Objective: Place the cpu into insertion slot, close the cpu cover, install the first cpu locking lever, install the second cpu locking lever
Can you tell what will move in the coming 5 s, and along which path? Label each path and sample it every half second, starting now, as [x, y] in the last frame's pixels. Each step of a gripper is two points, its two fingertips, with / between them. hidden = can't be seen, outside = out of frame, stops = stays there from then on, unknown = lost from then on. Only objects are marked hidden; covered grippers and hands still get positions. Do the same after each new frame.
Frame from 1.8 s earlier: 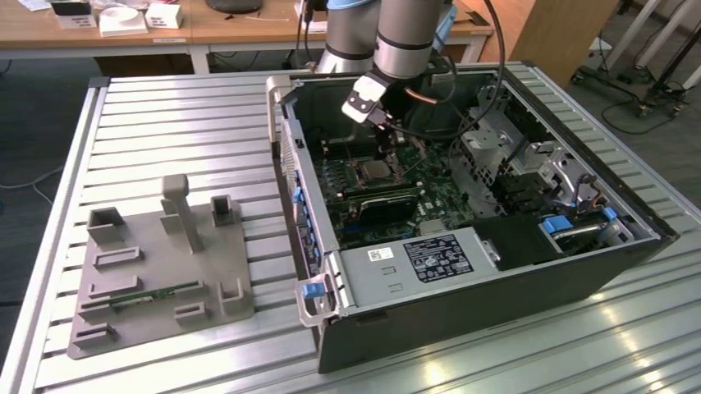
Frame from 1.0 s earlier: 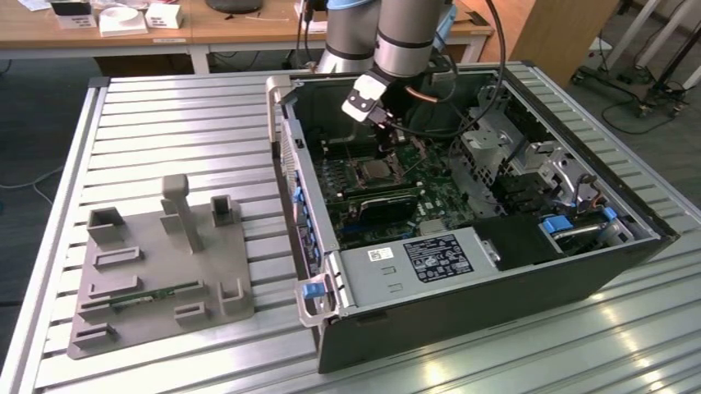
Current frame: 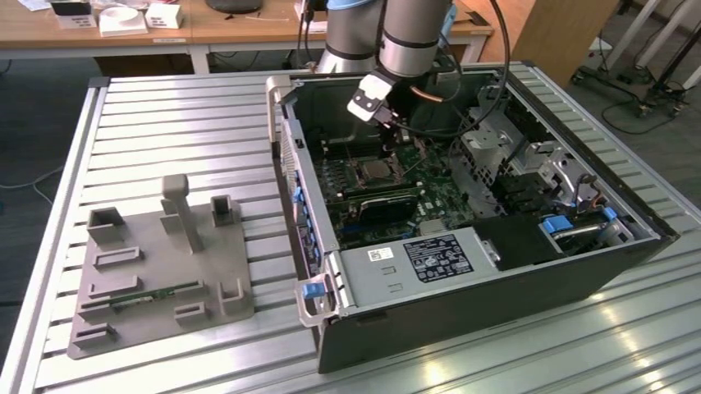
gripper: [386, 157]/[386, 157] [387, 155]/[387, 154] [387, 152]/[387, 151] [387, 151]/[387, 151] [387, 151]/[387, 151] [388, 151]/[388, 151] [393, 151]/[393, 150] [397, 150]/[396, 150] stops

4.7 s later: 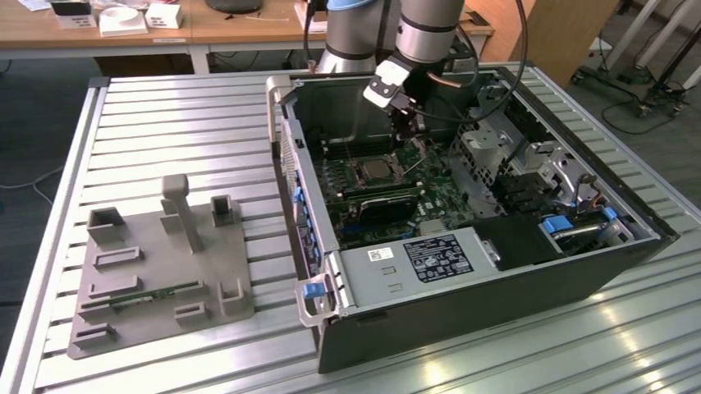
gripper: [399, 147]/[399, 147] [399, 147]/[399, 147] [399, 147]/[399, 147] [401, 147]/[401, 146] [402, 146]/[402, 146] [403, 144]/[403, 144] [408, 144]/[408, 144] [411, 142]/[411, 142] [413, 140]/[413, 140] [416, 139]/[416, 139] [420, 138]/[420, 138]

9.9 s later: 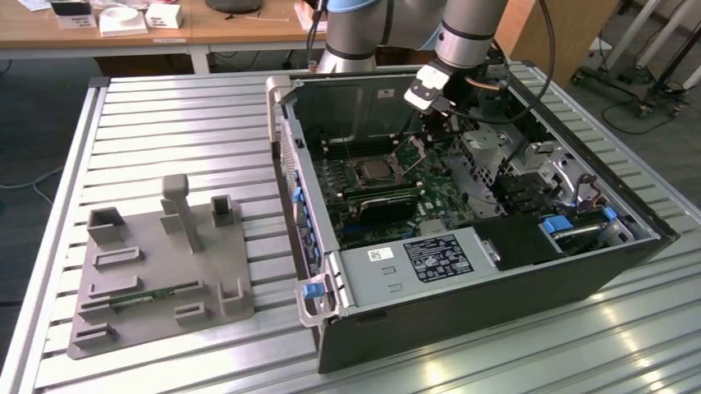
metal CPU socket cover: [411, 155] [410, 155] [409, 154] [409, 153] [406, 153] [402, 153] [399, 152] [393, 156] [386, 162] [378, 167] [377, 169]
gripper: [428, 147]/[428, 147] [428, 147]/[427, 147] [426, 148]/[426, 147] [424, 148]/[424, 148] [421, 148]/[421, 148] [416, 149]/[415, 149] [411, 149]/[411, 149] [407, 150]/[406, 150] [402, 150]/[402, 150] [397, 151]/[397, 151] [392, 152]/[392, 152]

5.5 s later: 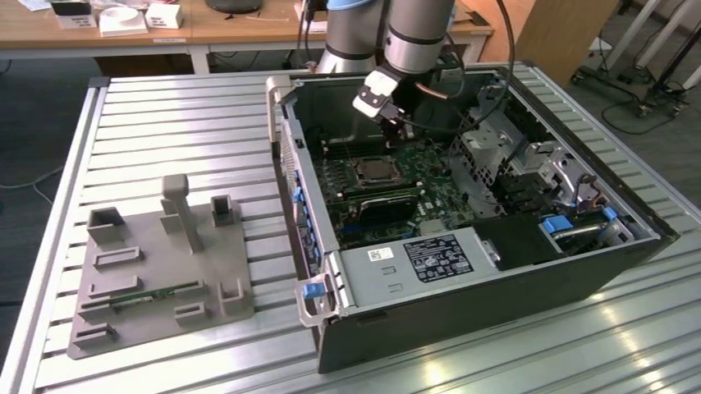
gripper: [389, 154]/[388, 154] [385, 156]/[385, 156] [381, 157]/[381, 157] [379, 158]/[379, 158] [379, 158]/[379, 158] [377, 159]/[377, 159] [373, 162]/[373, 162] [370, 164]/[370, 164] stops

